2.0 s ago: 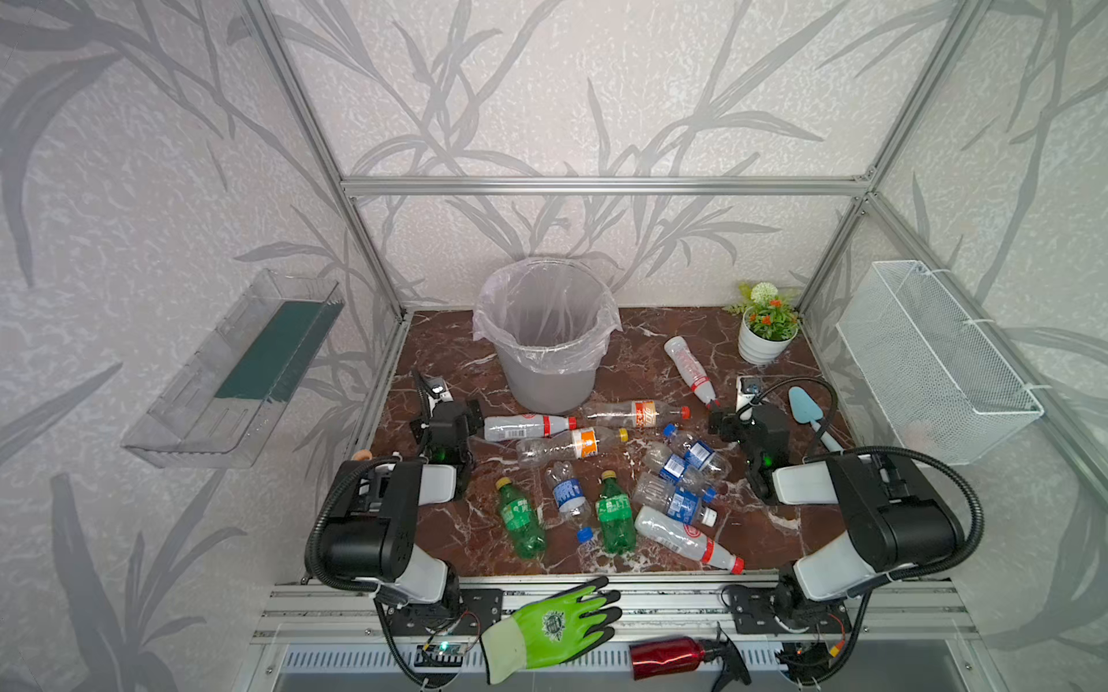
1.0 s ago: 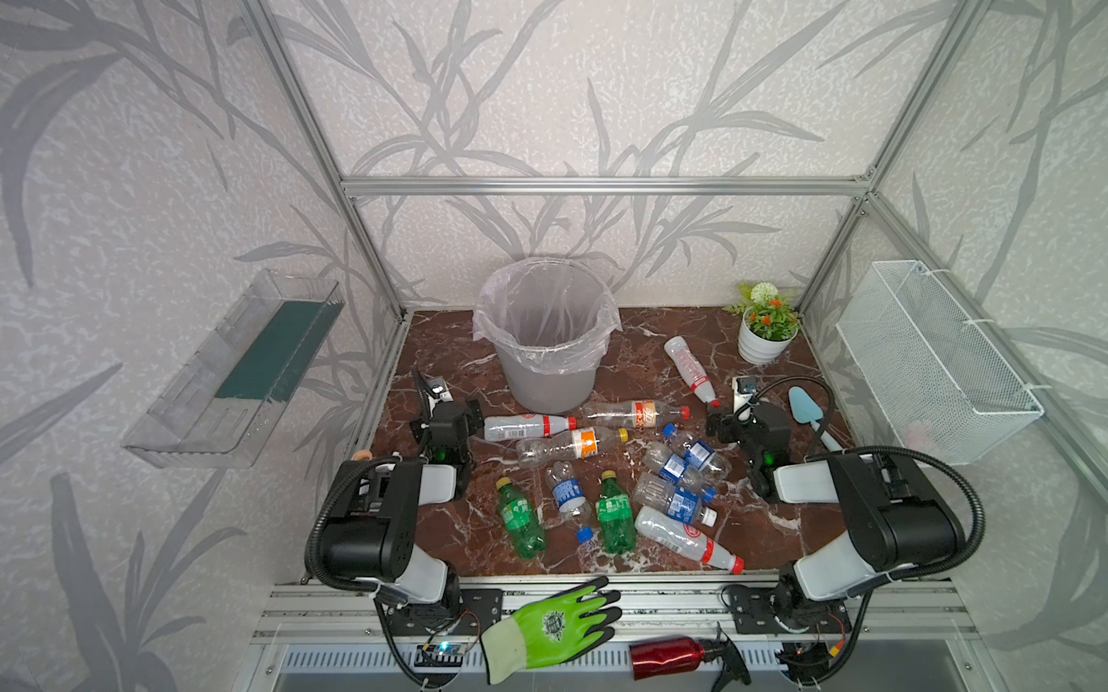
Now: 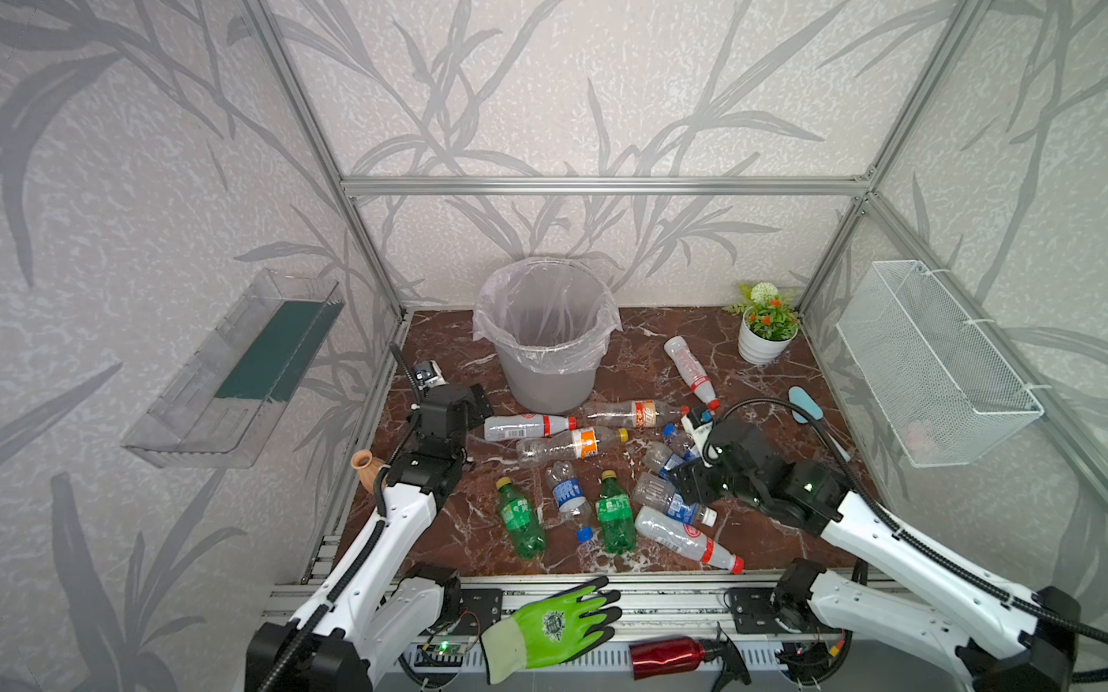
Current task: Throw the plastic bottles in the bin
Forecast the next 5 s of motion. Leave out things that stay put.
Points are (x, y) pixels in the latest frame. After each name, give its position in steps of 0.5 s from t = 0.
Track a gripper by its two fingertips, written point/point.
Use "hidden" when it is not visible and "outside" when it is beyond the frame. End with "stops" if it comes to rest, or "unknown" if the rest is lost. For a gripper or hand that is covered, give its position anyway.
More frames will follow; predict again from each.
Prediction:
white bottle with red cap: (686, 540) (686, 540) (686, 540) (684, 559) (677, 541) (674, 376) (618, 244) (539, 327) stops
robot's left gripper: (431, 404)/(475, 385) (430, 413)/(475, 395) (429, 416)/(475, 398) (431, 417)/(476, 399) (429, 417)/(475, 398) (425, 415)/(471, 395) (426, 414)/(472, 394) (425, 418)/(472, 399) (428, 421)/(475, 403) (444, 429)/(491, 415) (447, 432)/(496, 423)
robot's right gripper: (669, 474)/(702, 460) (656, 531)/(683, 506) (655, 546)/(679, 521) (650, 556)/(671, 532) (648, 532)/(662, 515) (653, 373)/(673, 360) (613, 221)/(637, 210) (550, 272)/(587, 259) (661, 309)/(702, 303) (673, 357)/(705, 349) (678, 366)/(705, 357)

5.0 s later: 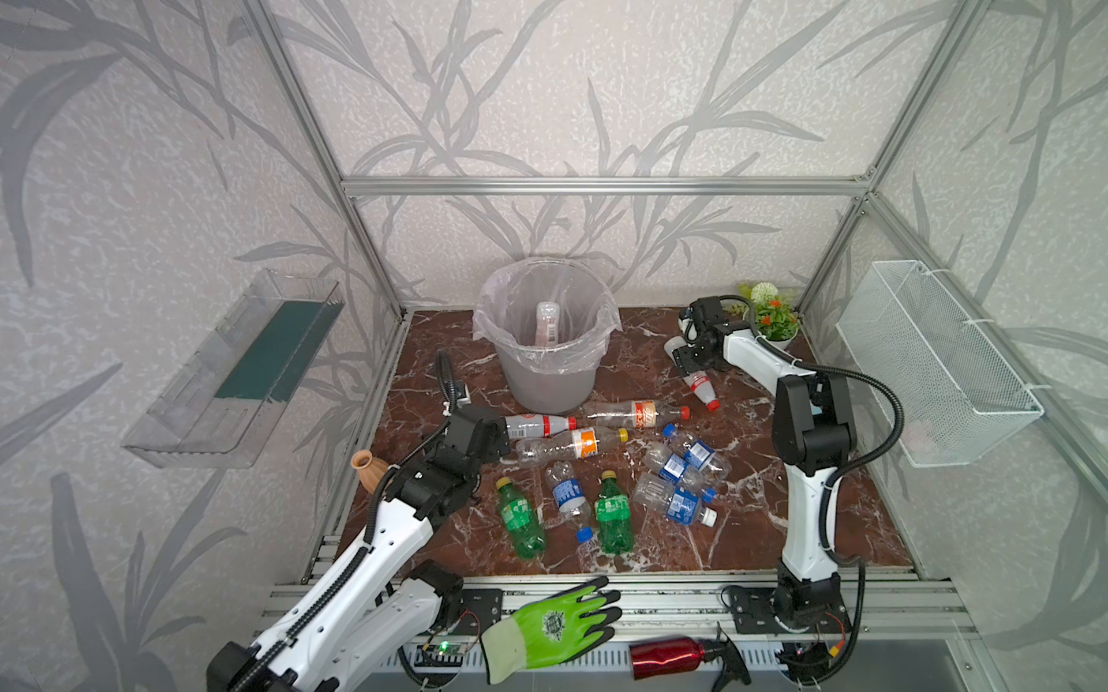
white bottle with red cap: (691, 370) (687, 374) (705, 327) (639, 249) hidden (570, 339) stops
robot's left gripper: (447, 432)/(496, 423) (442, 432)/(492, 422) (428, 434)/(478, 417) (425, 442)/(474, 422) (433, 441)/(482, 423) (447, 455)/(492, 432) (471, 452)/(518, 442) (519, 442)/(566, 452) (570, 426)/(602, 452) (577, 433)/(599, 463) (578, 431)/(595, 457)
robot's right gripper: (678, 366)/(705, 357) (674, 374)/(692, 368) (689, 323)/(709, 321) (625, 245)/(644, 241) (564, 283)/(603, 271) (663, 356)/(701, 356) (684, 416)/(722, 419) (690, 426)/(730, 430) (694, 426)/(734, 433) stops

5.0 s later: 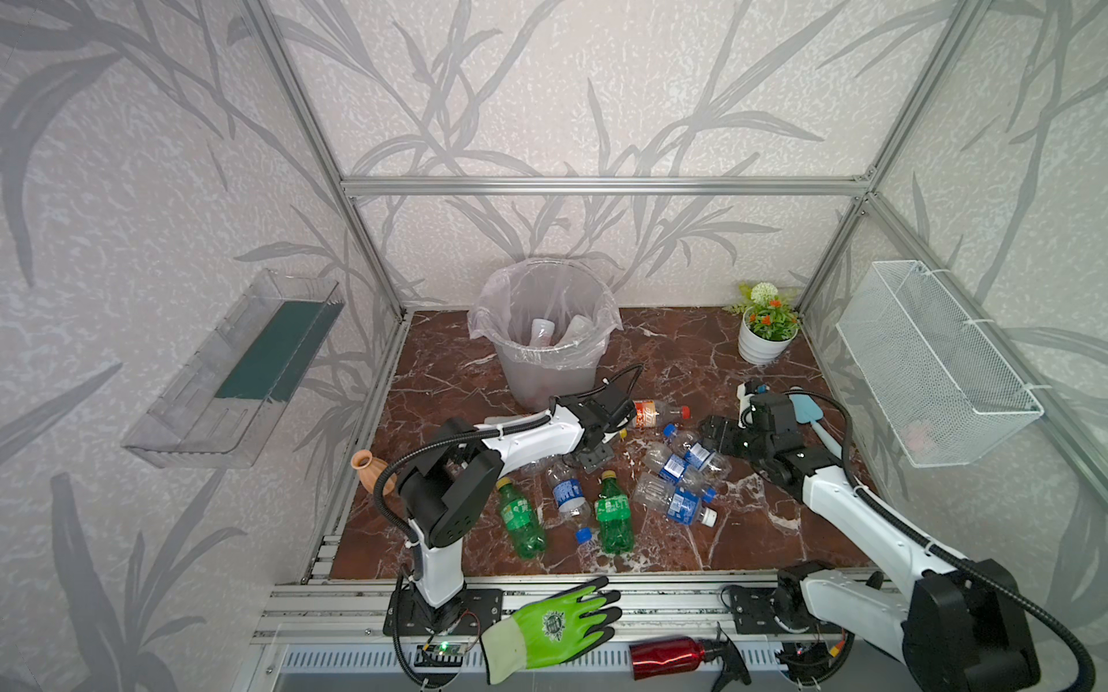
clear bottle with yellow cap: (570, 448) (570, 453) (570, 450) (565, 401) (525, 333) (551, 314) (537, 332) (525, 348) stops
robot's left gripper: (578, 431)/(595, 457) (579, 435)/(592, 460) (583, 430)/(593, 450) (590, 381)/(608, 403) (498, 292)/(535, 308) (529, 257)/(578, 271) (480, 290)/(537, 301) (453, 360)/(507, 358) (449, 390)/(500, 383) (450, 401)/(501, 395) (449, 401)/(501, 395)
robot's right gripper: (699, 425)/(737, 434) (702, 426)/(740, 436) (703, 428)/(740, 440) (704, 424)/(741, 437) (700, 419)/(735, 432) (698, 416)/(732, 428) (697, 410)/(730, 423) (669, 403)/(701, 416) (639, 395)/(670, 416) (623, 387)/(649, 417) (616, 390)/(642, 421)

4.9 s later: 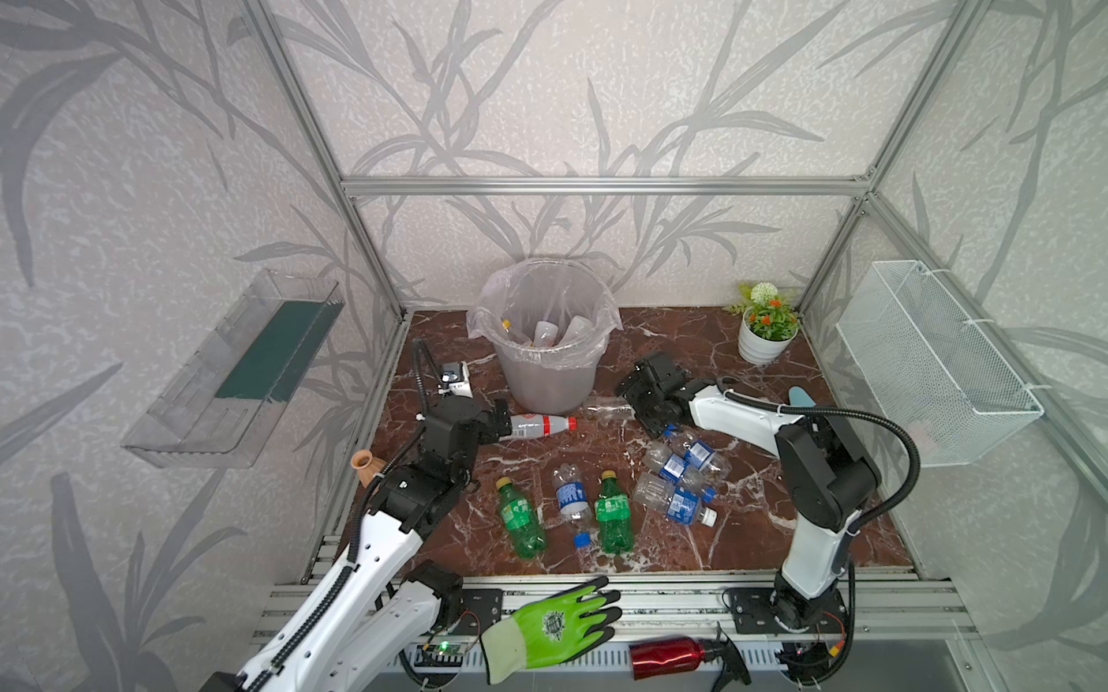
clear bottle with red cap and orange label: (632, 407) (634, 403) (643, 396) (669, 350) (631, 290) (557, 292) (542, 332) stops
robot's left gripper: (449, 400)/(500, 395) (449, 401)/(501, 396) (449, 401)/(500, 396) (432, 414)/(481, 397) (431, 432)/(475, 408) (432, 436)/(477, 413) (439, 440)/(480, 414) (464, 454)/(488, 420) (484, 452)/(497, 418) (497, 445)/(507, 414) (506, 439)/(514, 411)
robot's right gripper: (616, 390)/(642, 422) (614, 390)/(639, 415) (613, 385)/(629, 400) (642, 364)/(655, 377) (661, 240)/(676, 249) (563, 276)/(604, 276) (659, 314)/(700, 323) (703, 395)/(739, 414) (710, 400)/(747, 421) (720, 403)/(757, 425) (728, 407)/(765, 430)

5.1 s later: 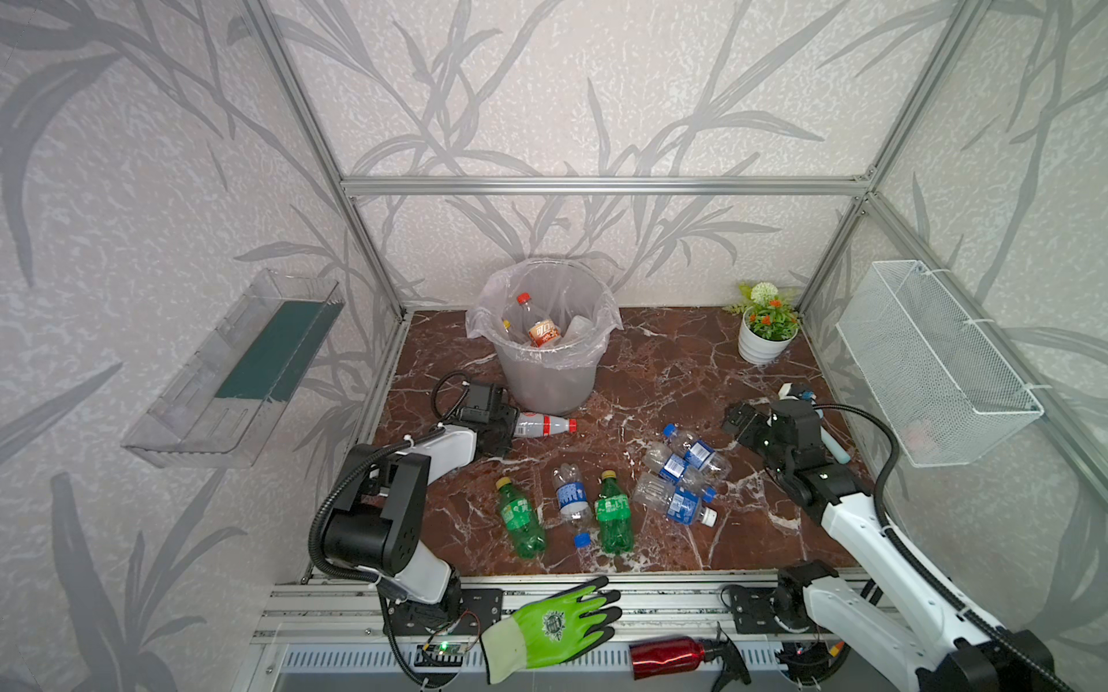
white bottle with red cap: (528, 424) (517, 427) (481, 389) (513, 326) (527, 343) (530, 355) stops
clear bottle with blue cap and label: (698, 453) (698, 453) (698, 453) (698, 453) (698, 453) (698, 453) (698, 453) (698, 453) (698, 449) (698, 442) (727, 351)
robot's left gripper: (506, 438)/(514, 412) (493, 434)/(497, 416) (395, 393)/(402, 374) (442, 257)/(463, 241) (438, 289)/(485, 268) (430, 380)/(476, 358) (431, 410)/(474, 384) (434, 411)/(476, 384) (436, 411)/(478, 385) (432, 411)/(475, 385) (426, 423)/(469, 395)
robot's right gripper: (729, 407)/(767, 431) (738, 413)/(776, 438) (742, 411)/(779, 437) (741, 412)/(778, 437) (739, 417)/(778, 441) (726, 431)/(764, 450) (705, 433)/(741, 431) (688, 456)/(715, 443) (685, 451)/(708, 439) (687, 445)/(705, 436) (712, 352)/(732, 351)

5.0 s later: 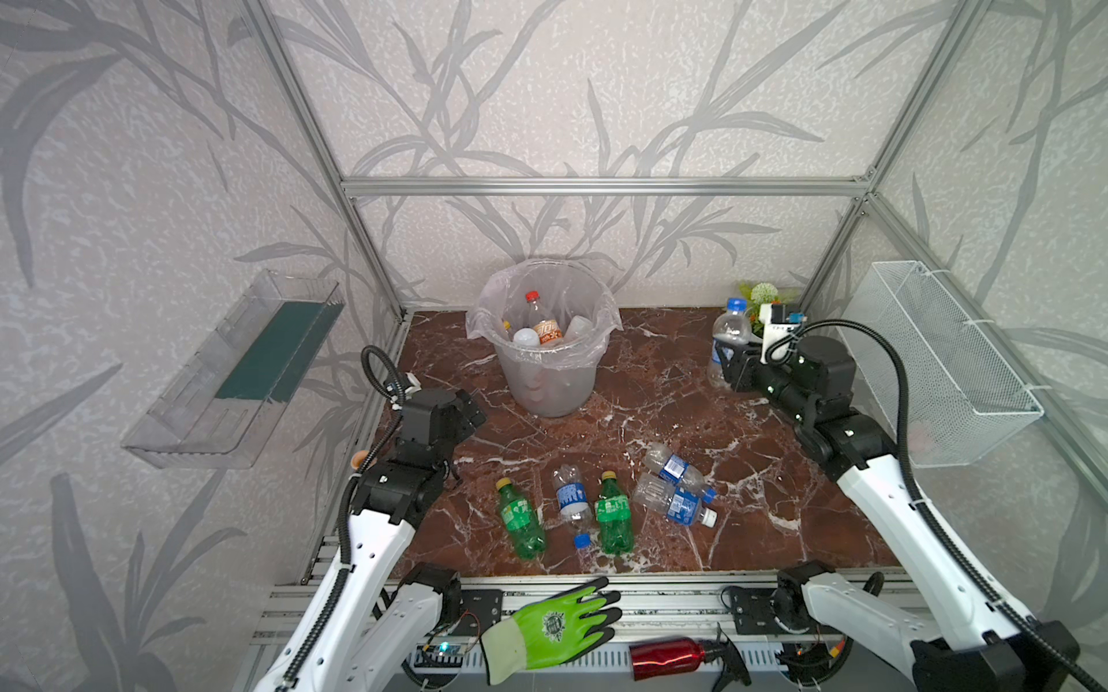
clear bottle with blue cap and label: (729, 344) (594, 270) (570, 301) (547, 331) (542, 337) stops
green bottle with yellow cap: (519, 519) (519, 519) (519, 519) (519, 519) (519, 519) (519, 511) (518, 500) (462, 381) (506, 344) (549, 307) (557, 299)
robot's left gripper: (426, 423)/(468, 395) (428, 430)/(470, 401) (428, 449)/(470, 419) (479, 482)/(520, 459) (495, 518)/(532, 496) (510, 528)/(538, 512) (511, 499)/(532, 486) (458, 382)/(483, 372) (476, 260)/(505, 251) (497, 294)/(543, 283) (475, 338)/(522, 325)
robot's right gripper: (714, 344)/(734, 344) (585, 268)/(605, 269) (609, 290)/(646, 290) (691, 382)/(728, 391) (708, 400)/(744, 414) (707, 401)/(742, 415) (708, 406)/(743, 419) (708, 411)/(742, 426) (711, 407)/(746, 422) (711, 412)/(747, 427) (713, 421)/(747, 433)

